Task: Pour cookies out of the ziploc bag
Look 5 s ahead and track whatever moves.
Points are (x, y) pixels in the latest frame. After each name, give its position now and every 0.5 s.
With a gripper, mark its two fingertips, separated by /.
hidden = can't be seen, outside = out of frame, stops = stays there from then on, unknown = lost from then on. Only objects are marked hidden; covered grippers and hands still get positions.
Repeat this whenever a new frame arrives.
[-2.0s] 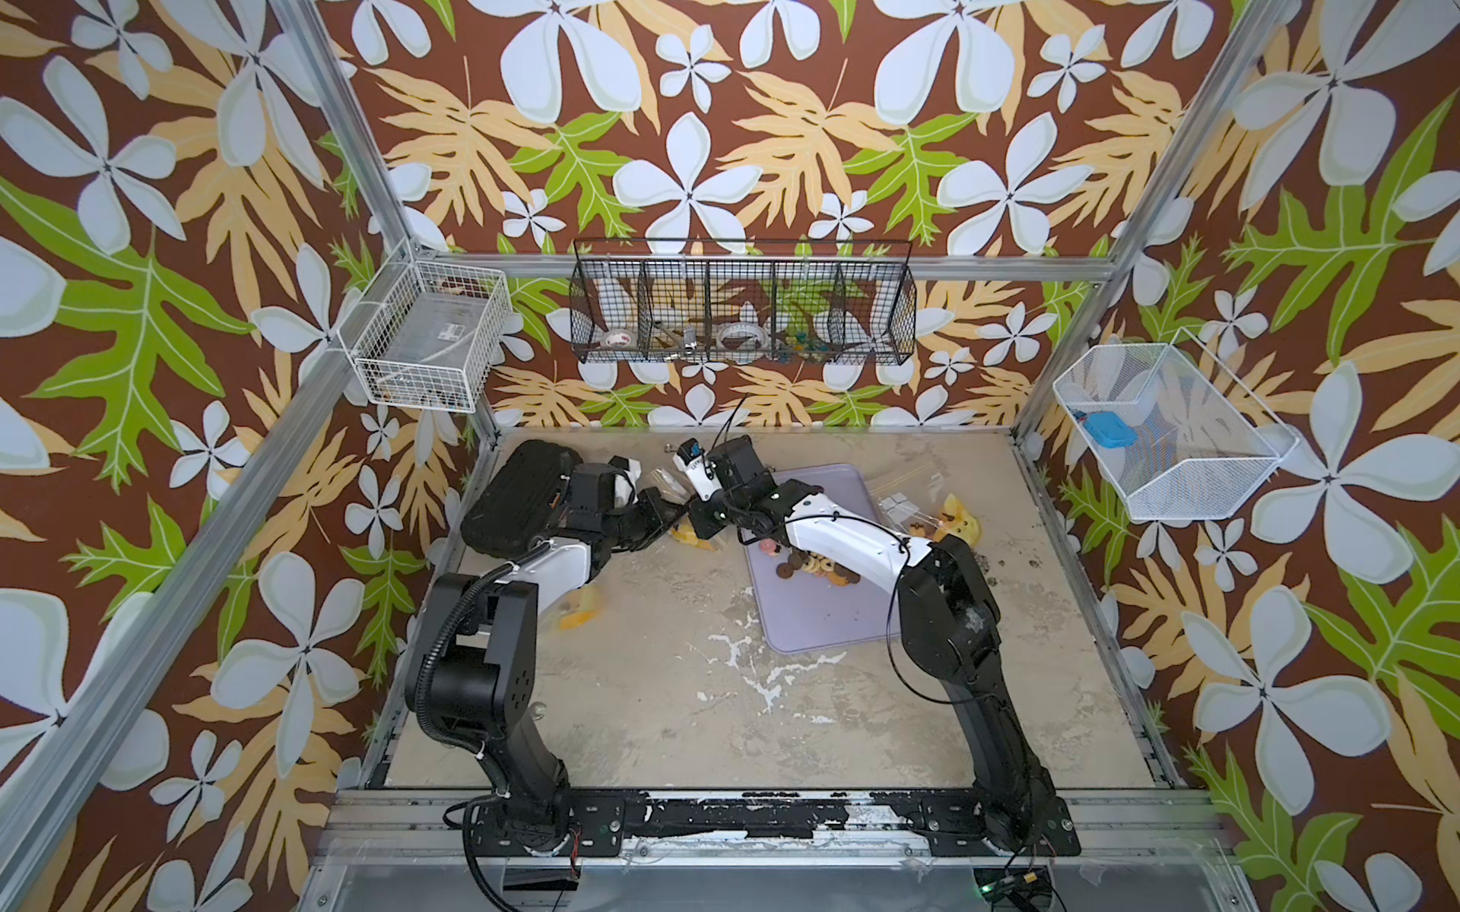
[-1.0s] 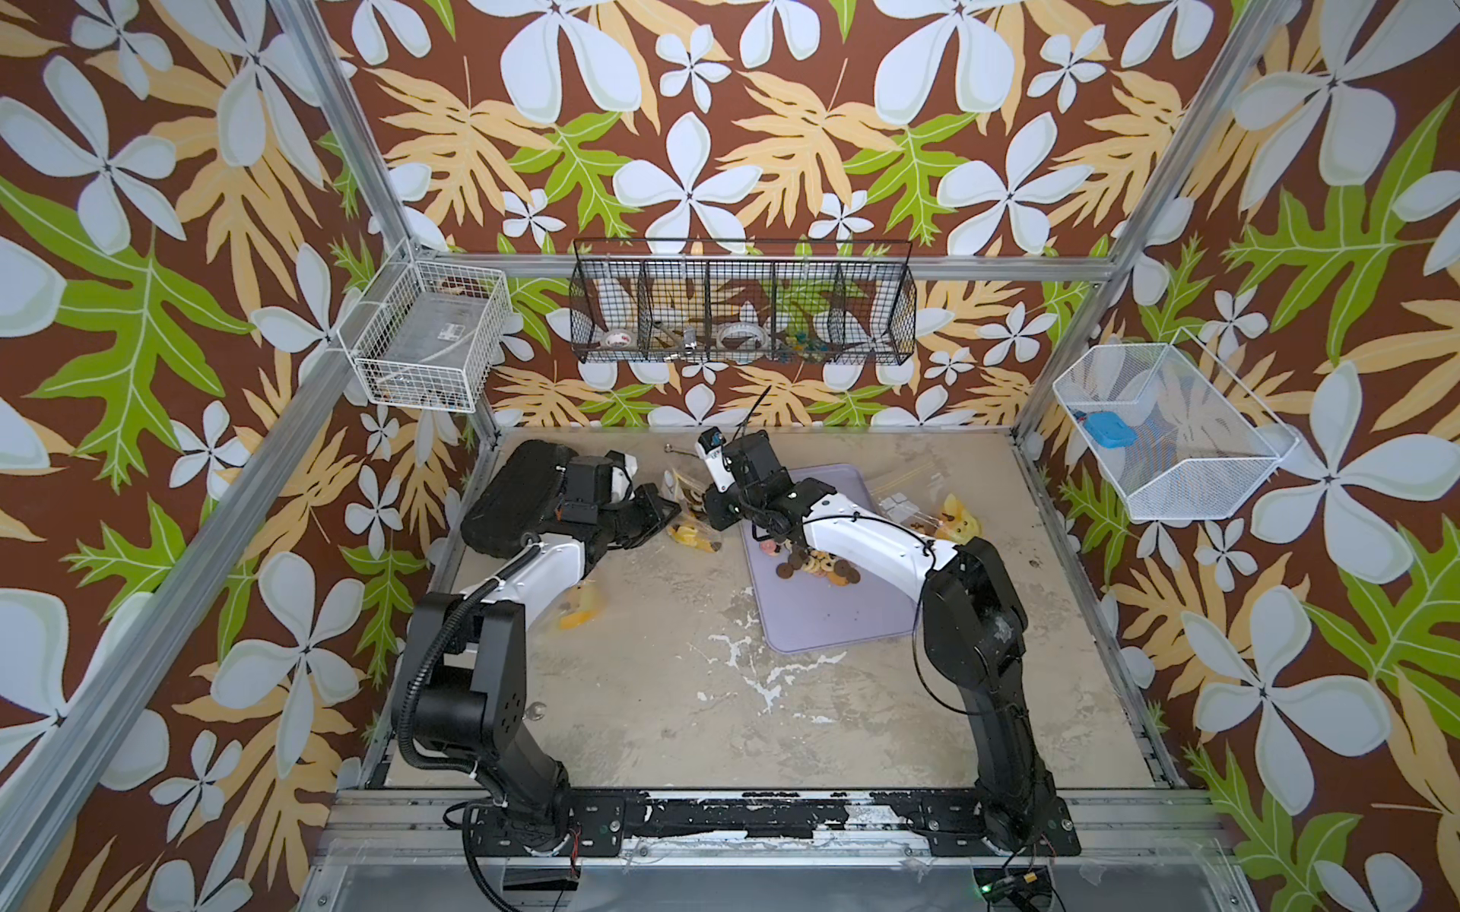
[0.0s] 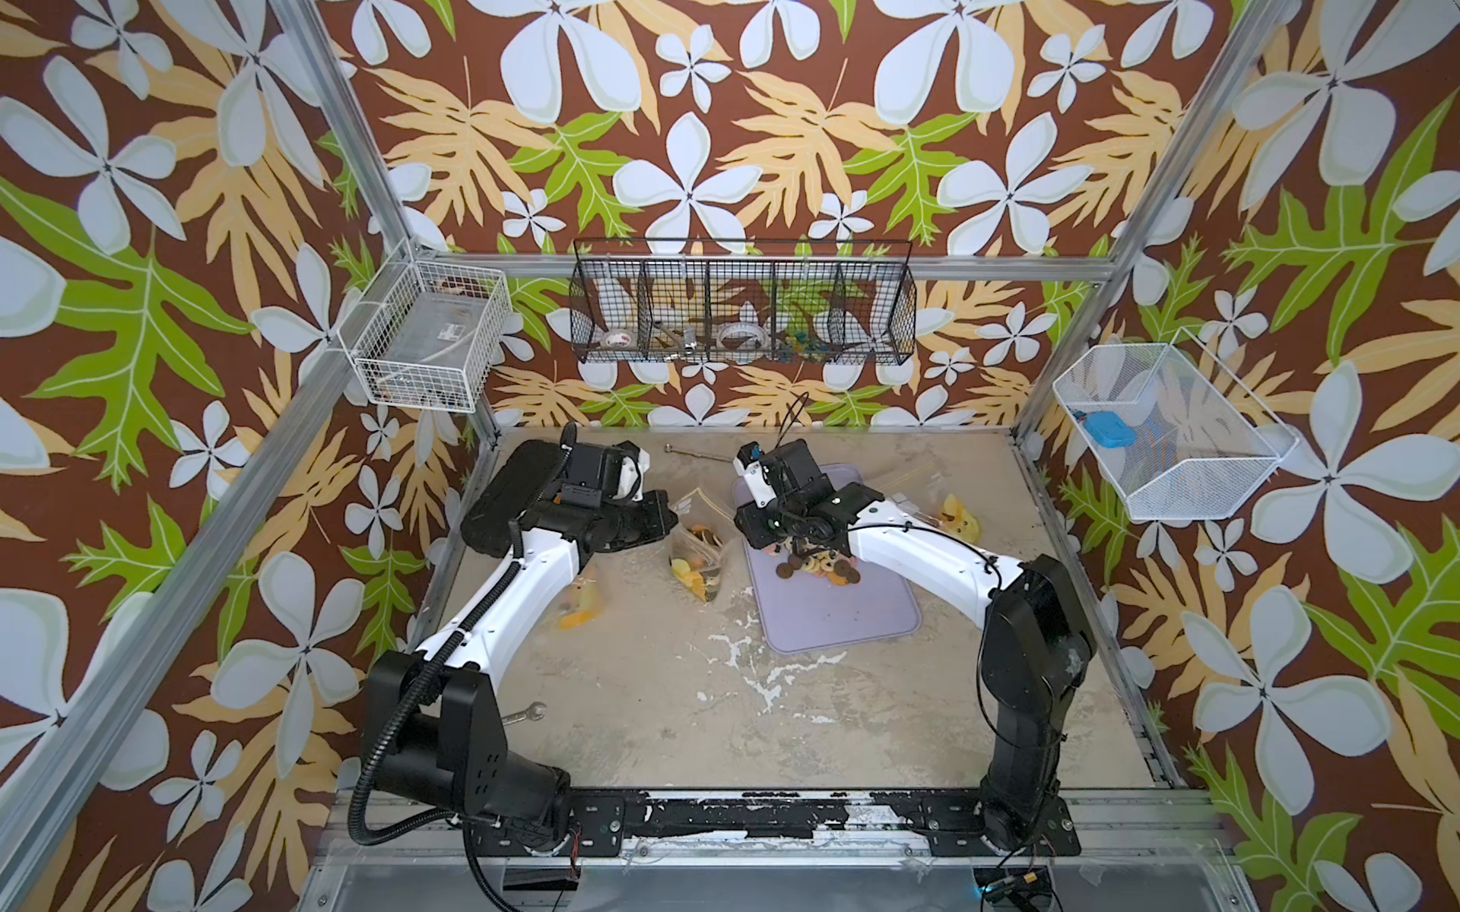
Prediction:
robot's left gripper: (676, 520)/(677, 520) (681, 524)/(682, 523) (680, 521)/(681, 521) (681, 512)/(682, 512) (682, 503)/(683, 502) (680, 506)/(682, 505) (682, 512)/(683, 512) (681, 505)/(683, 505) (638, 524)/(687, 513) (616, 539)/(663, 523) (618, 544)/(664, 528)
robot's right gripper: (734, 523)/(755, 513) (703, 541)/(747, 517) (747, 535)/(794, 513) (756, 522)/(802, 501) (709, 546)/(742, 509) (698, 552)/(718, 524) (701, 564)/(716, 544) (707, 556)/(708, 554) (707, 557)/(708, 556) (695, 544)/(696, 543) (690, 540)/(691, 539)

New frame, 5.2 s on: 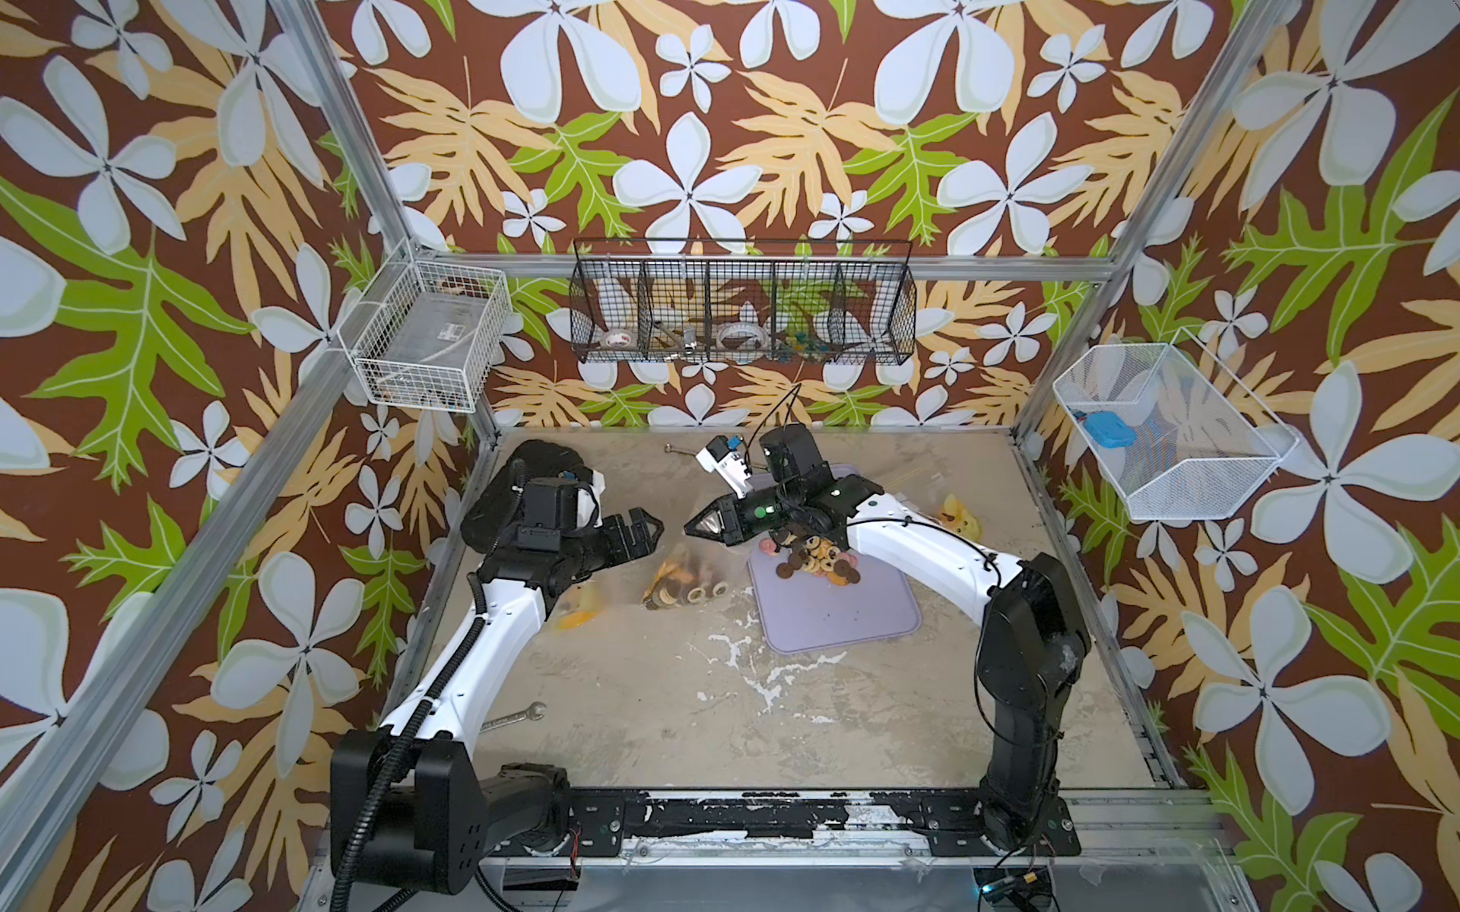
clear ziploc bag of cookies: (687, 577) (693, 575) (713, 573) (718, 572) (705, 574) (717, 575) (729, 577) stops
robot's left gripper: (616, 544)/(662, 527) (619, 551)/(664, 534) (642, 576)/(680, 555) (653, 578)/(687, 556) (634, 574)/(667, 549) (630, 574)/(662, 549) (668, 583)/(698, 558) (700, 570)/(729, 544) (663, 542)/(697, 518) (680, 523)/(711, 499) (680, 529)/(712, 505)
robot's right gripper: (685, 530)/(686, 530) (709, 532)/(710, 532) (746, 528)/(749, 529) (744, 530)/(746, 530) (692, 541)/(694, 541) (759, 537)/(760, 537) (769, 548)/(771, 548) (779, 544)/(781, 545) (776, 537)/(778, 538) (768, 536)/(769, 536) (772, 541)/(797, 546)

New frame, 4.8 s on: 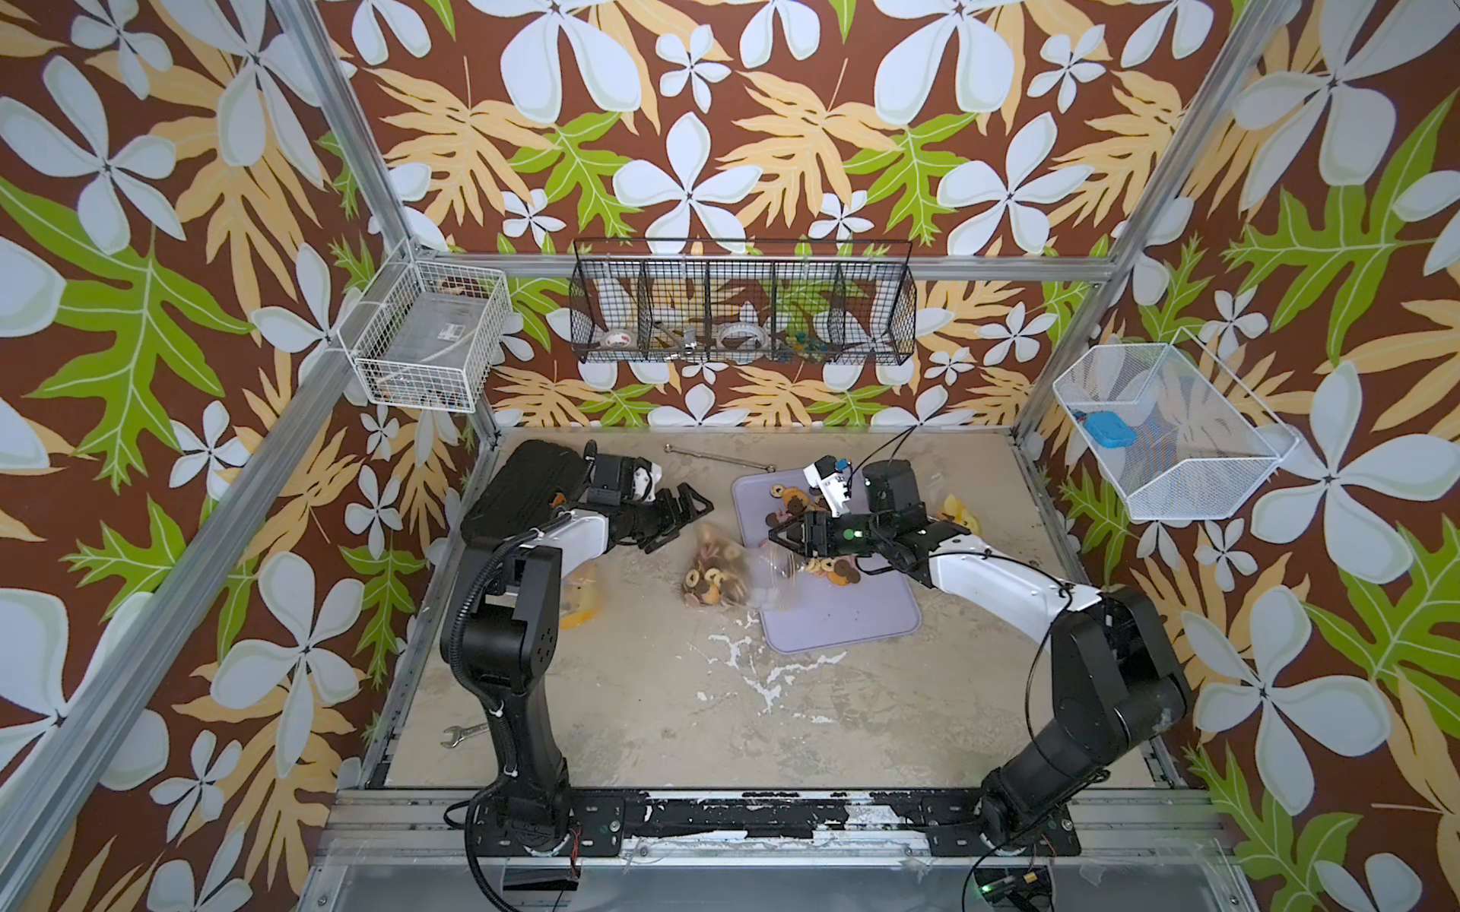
robot's left gripper: (680, 531)/(712, 507) (679, 534)/(712, 510) (679, 538)/(711, 514) (683, 536)/(713, 513) (703, 528)/(732, 508) (727, 533)/(736, 528) (731, 531)/(732, 531) (727, 508)/(728, 508) (723, 530)/(723, 529) (732, 524)/(733, 524) (753, 514)/(754, 513)
robot's right gripper: (769, 535)/(787, 535) (757, 543)/(780, 551) (748, 526)/(753, 529) (751, 536)/(752, 536) (748, 541)/(749, 541) (749, 545)/(750, 544) (749, 545)/(750, 545) (749, 520)/(750, 520) (789, 559)/(795, 559) (791, 559)/(810, 560) (794, 564)/(820, 566)

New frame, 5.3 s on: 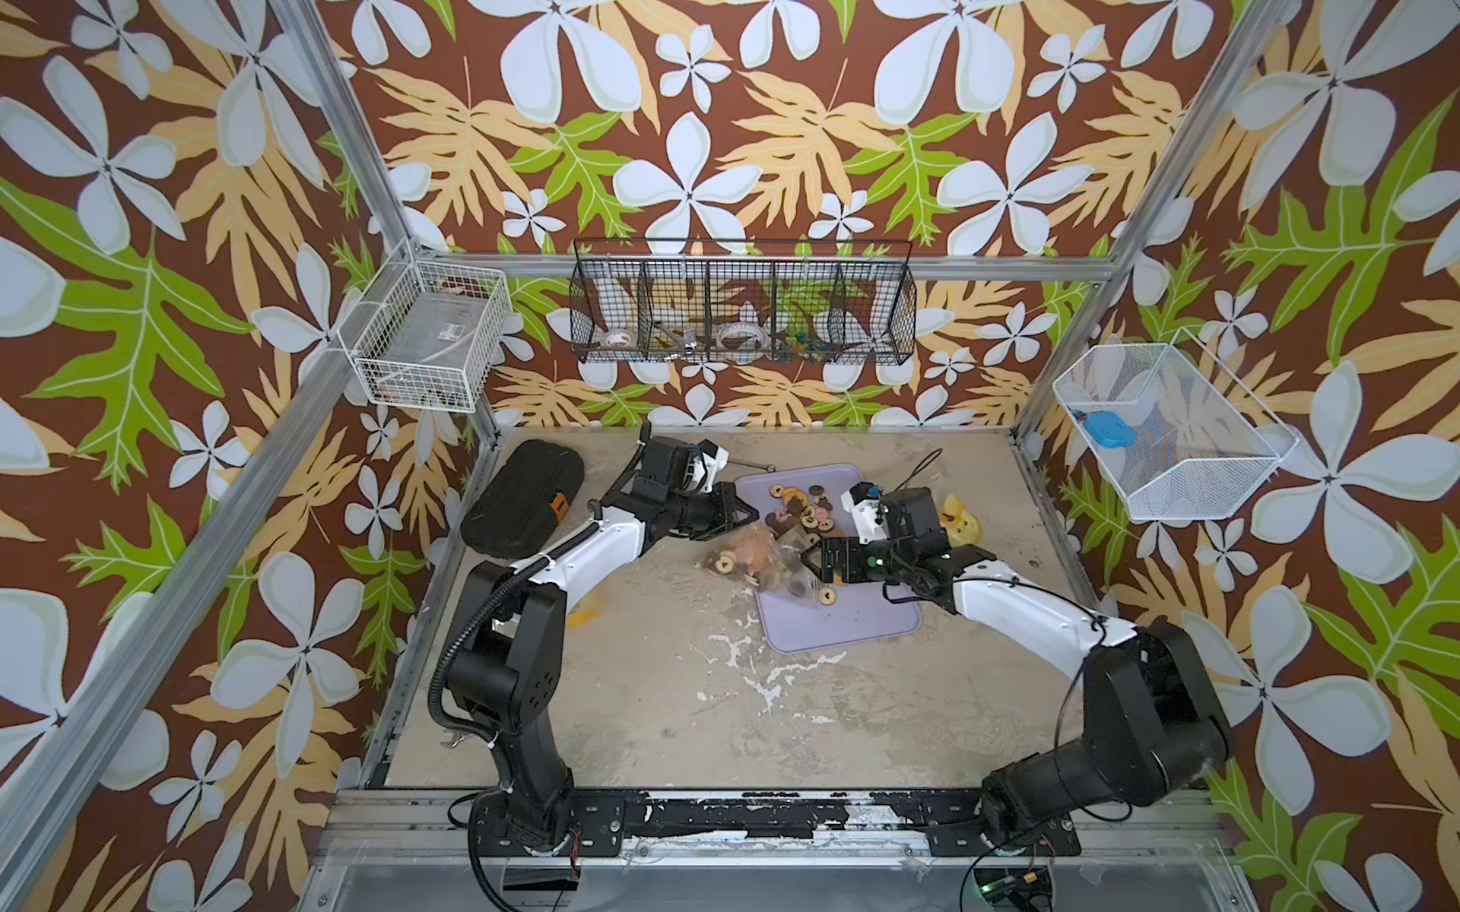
robot's left gripper: (758, 516)/(759, 515) (762, 517)/(763, 516) (759, 524)/(760, 524) (763, 531)/(764, 530) (746, 535)/(772, 524) (676, 540)/(710, 520) (689, 572)/(720, 553) (706, 574)/(730, 557) (742, 547)/(764, 530) (713, 566)/(735, 555) (727, 567)/(731, 565)
robot's right gripper: (802, 558)/(844, 556) (788, 567)/(827, 553) (745, 560)/(786, 543) (741, 549)/(769, 540) (751, 543)/(755, 542) (752, 531)/(755, 530) (768, 536)/(769, 536) (768, 530)/(769, 530) (781, 529)/(782, 528) stops

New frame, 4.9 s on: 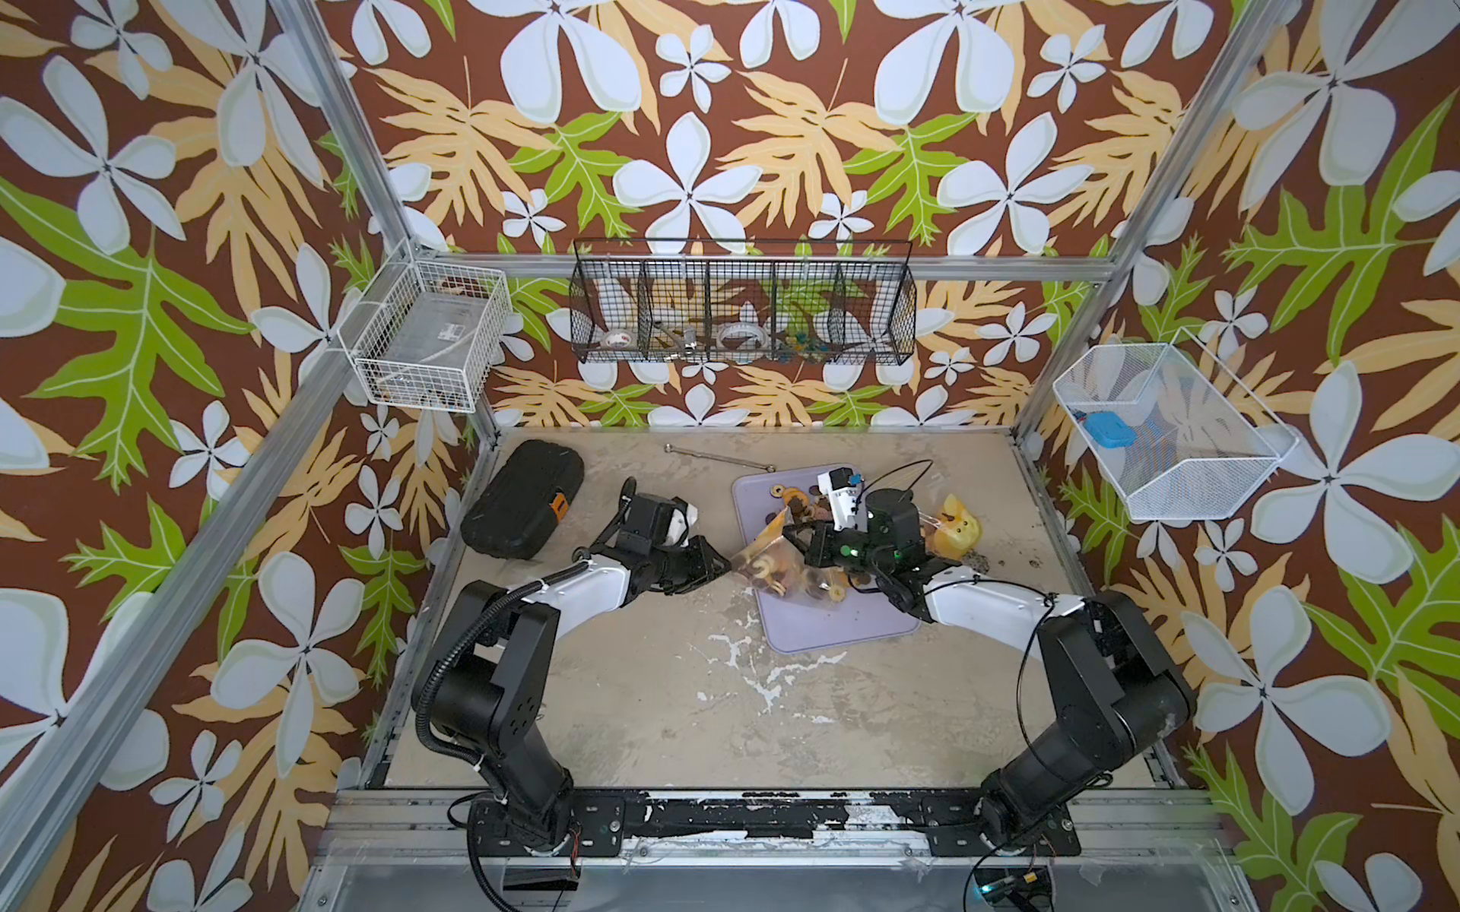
clear ziploc bag of cookies: (782, 561) (789, 561) (794, 560) (800, 554) (806, 544) (807, 537) (812, 534) (817, 532) (824, 518) stops
robot's left gripper: (723, 571)/(731, 566) (734, 563)/(735, 562) (755, 533)/(755, 532) (776, 508)/(777, 508) (793, 484)/(793, 484) (806, 478)/(807, 477) (825, 478)/(826, 477) (843, 474)/(844, 473) (858, 463)/(858, 463) stops
robot's right gripper: (783, 531)/(784, 531) (784, 531)/(784, 531) (806, 525)/(845, 526) (843, 579)/(888, 587) (848, 588)/(892, 597) (854, 588)/(899, 599) (857, 591)/(901, 602) stops

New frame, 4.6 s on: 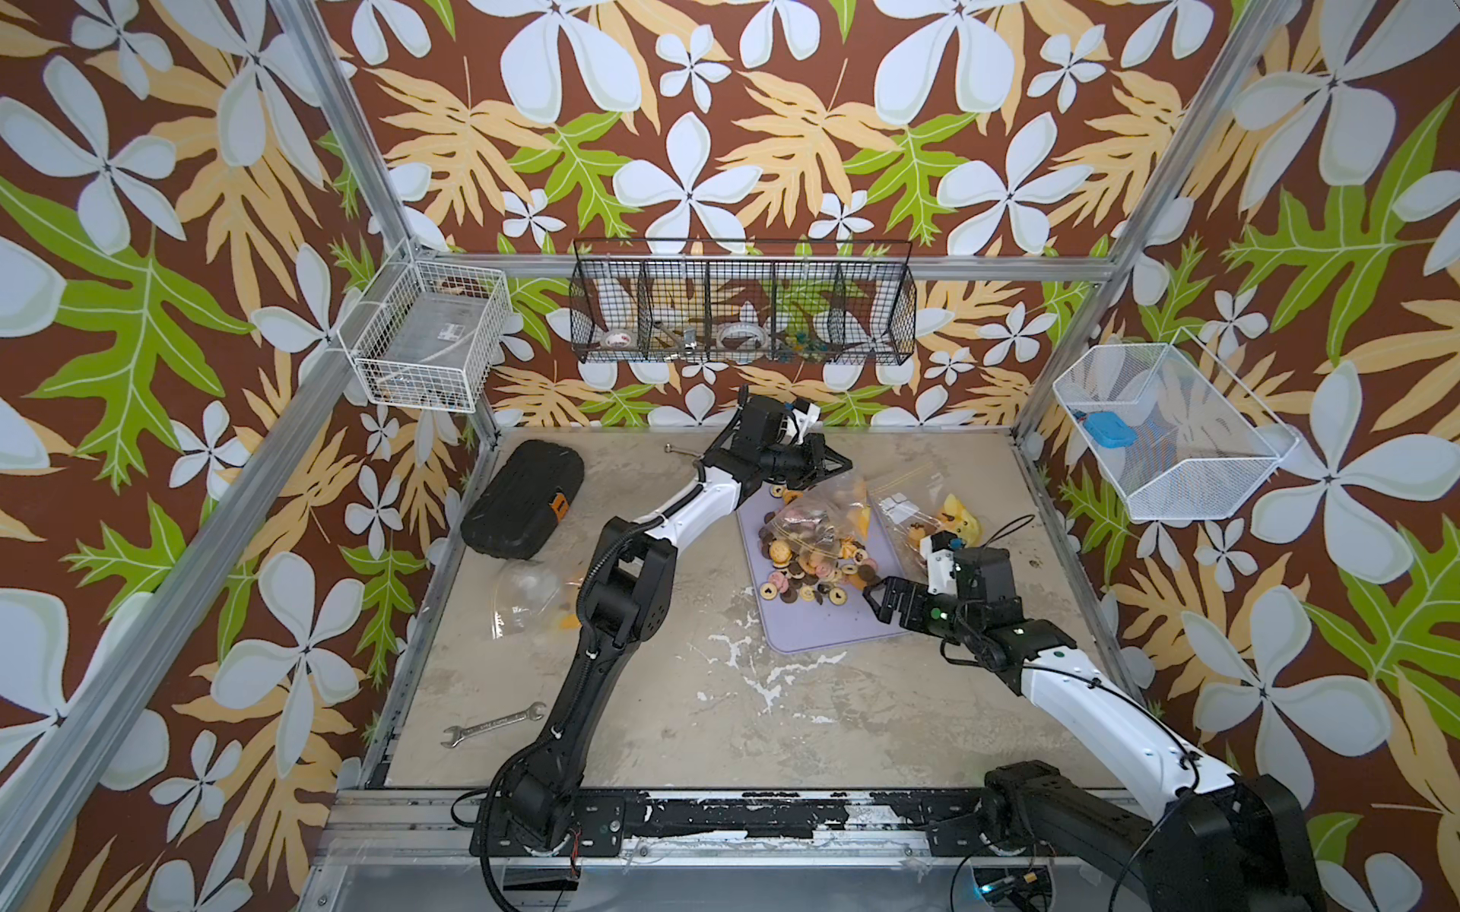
robot's left gripper: (853, 465)/(853, 464) (859, 470)/(860, 469) (855, 465)/(856, 465) (844, 476)/(845, 476) (856, 458)/(857, 458) (854, 465)/(855, 465) (856, 454)/(858, 454) (852, 472)/(853, 472) (841, 497)/(842, 497) (849, 464)/(850, 464) (836, 496)/(838, 496)

